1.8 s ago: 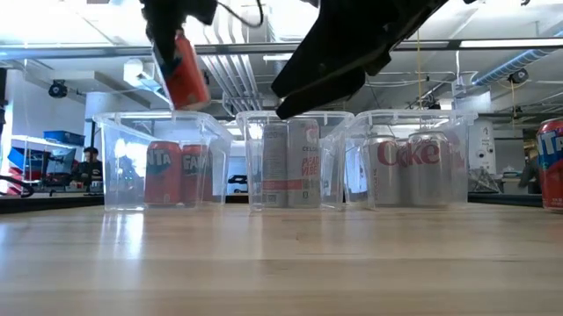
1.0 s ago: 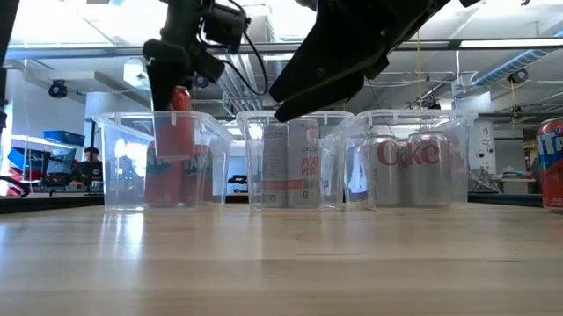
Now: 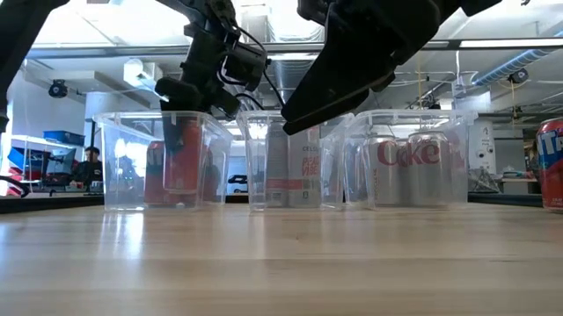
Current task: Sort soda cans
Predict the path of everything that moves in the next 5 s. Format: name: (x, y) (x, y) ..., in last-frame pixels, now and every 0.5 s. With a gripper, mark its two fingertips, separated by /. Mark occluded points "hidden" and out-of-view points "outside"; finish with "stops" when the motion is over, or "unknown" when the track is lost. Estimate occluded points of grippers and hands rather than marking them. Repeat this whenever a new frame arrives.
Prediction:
orange Fanta can: (182, 157) (180, 162) (177, 167) (174, 170) stops
robot's left gripper: (177, 150)/(169, 148) (175, 149)/(166, 147) (177, 150)/(168, 146) (173, 148)/(164, 144) (180, 95)/(179, 86) outside outside (232, 13)/outside (245, 32)/outside (247, 35)/outside (246, 32)/outside
robot's right gripper: (285, 118)/(287, 132) (285, 118)/(287, 132) (290, 125)/(291, 137) (290, 125)/(291, 137) (280, 119)/(286, 125) (295, 23)/(305, 28) (441, 16)/(436, 35) (498, 43)/(491, 60) outside/(557, 108) outside/(559, 124) outside/(556, 122)

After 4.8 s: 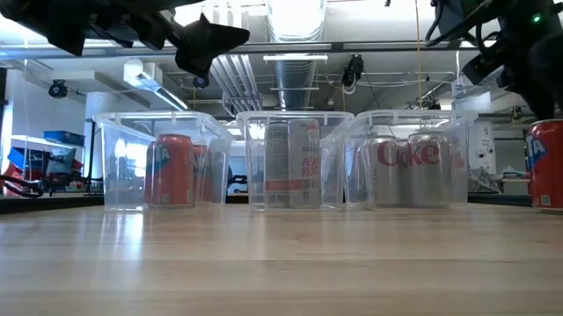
orange Fanta can: (551, 166) (551, 166) (549, 164) (543, 156) (513, 145) (376, 142) (290, 156) (278, 159) (273, 161) stops
robot's left gripper: (245, 34)/outside (246, 31)/outside (235, 30)/outside outside (198, 18)/outside (169, 62)/(151, 35) (138, 68)/(117, 37) (145, 61)/(124, 32) (188, 57)/(175, 27) (250, 62)/(239, 30) (279, 91)/(272, 62)
robot's right gripper: outside/(558, 120) outside/(556, 130) outside/(560, 147) outside (556, 118)/(530, 126) (390, 113)/(360, 120) (316, 139)/(289, 141) (303, 134)/(273, 138) (344, 46)/(315, 71) (411, 69)/(390, 82) (477, 99)/(451, 112)

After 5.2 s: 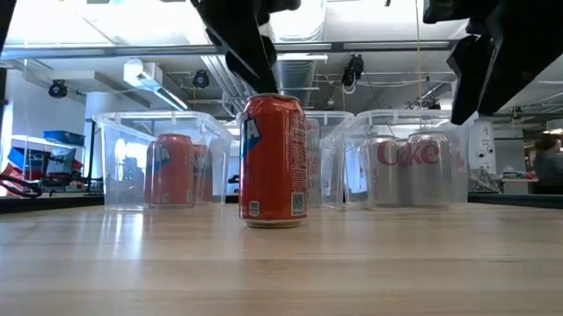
orange Fanta can: (273, 161) (273, 161) (274, 161) (274, 161) (274, 161) (245, 72) (182, 63) (138, 76) (138, 92) (139, 99) (137, 112)
robot's left gripper: (274, 101)/(263, 75) (274, 127)/(258, 110) (282, 150)/(270, 141) (283, 150)/(271, 140) (286, 148)/(276, 138) (257, 70)/(242, 45) (175, 30)/(170, 17) (144, 68)/(146, 65) (143, 83)/(146, 82) (143, 89)/(146, 88) (144, 103)/(145, 101)
robot's right gripper: (484, 113)/(458, 122) (475, 110)/(450, 121) (478, 122)/(453, 130) (470, 120)/(444, 127) (470, 119)/(443, 127) (468, 118)/(442, 126) (455, 112)/(431, 121) (446, 102)/(424, 117) stops

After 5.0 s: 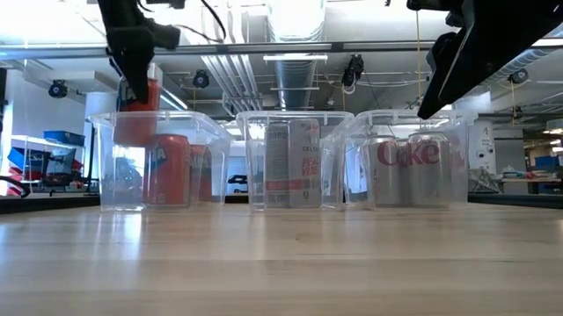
orange Fanta can: (170, 170) (186, 169) (186, 171) (186, 172) (185, 172) (185, 172) (185, 172) (186, 172) (188, 172) stops
orange Fanta can: (137, 112) (151, 138) (150, 147) (147, 160) (145, 169) (145, 171) (145, 171) (146, 171) (148, 171) (150, 171) (153, 171)
robot's left gripper: (144, 103)/(145, 101) (159, 128)/(160, 125) (159, 139)/(162, 138) (151, 150)/(159, 152) (154, 135)/(165, 135) (134, 62)/(151, 67) (88, 106)/(102, 114) (73, 128)/(84, 135) (85, 130)/(96, 137) (74, 109)/(81, 113) (139, 49)/(132, 20)
robot's right gripper: (444, 101)/(424, 116) (445, 101)/(423, 116) (459, 130)/(438, 137) (454, 113)/(428, 128) (453, 113)/(428, 128) (448, 87)/(421, 109) (465, 84)/(432, 107) (459, 70)/(429, 102) (443, 49)/(419, 88) (401, 49)/(386, 83) (289, 15)/(291, 34)

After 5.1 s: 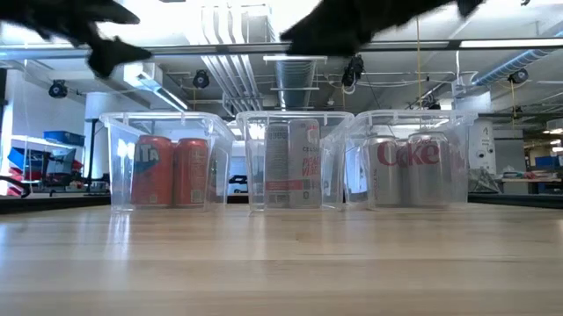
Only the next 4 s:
robot's left gripper: (152, 56)/(144, 27) (187, 33)/(173, 1) (188, 18)/outside (163, 34)/(142, 6) (153, 82)/(135, 59) (151, 88)/(133, 67) (151, 90)/(134, 69) (151, 79)/(133, 57) (151, 80)/(134, 57)
robot's right gripper: (280, 32)/(285, 48) (300, 22)/(300, 33) (375, 9)/(373, 18) (430, 36)/(426, 46) (461, 47)/(452, 56) (446, 77)/(445, 78) (446, 87)/(445, 87) stops

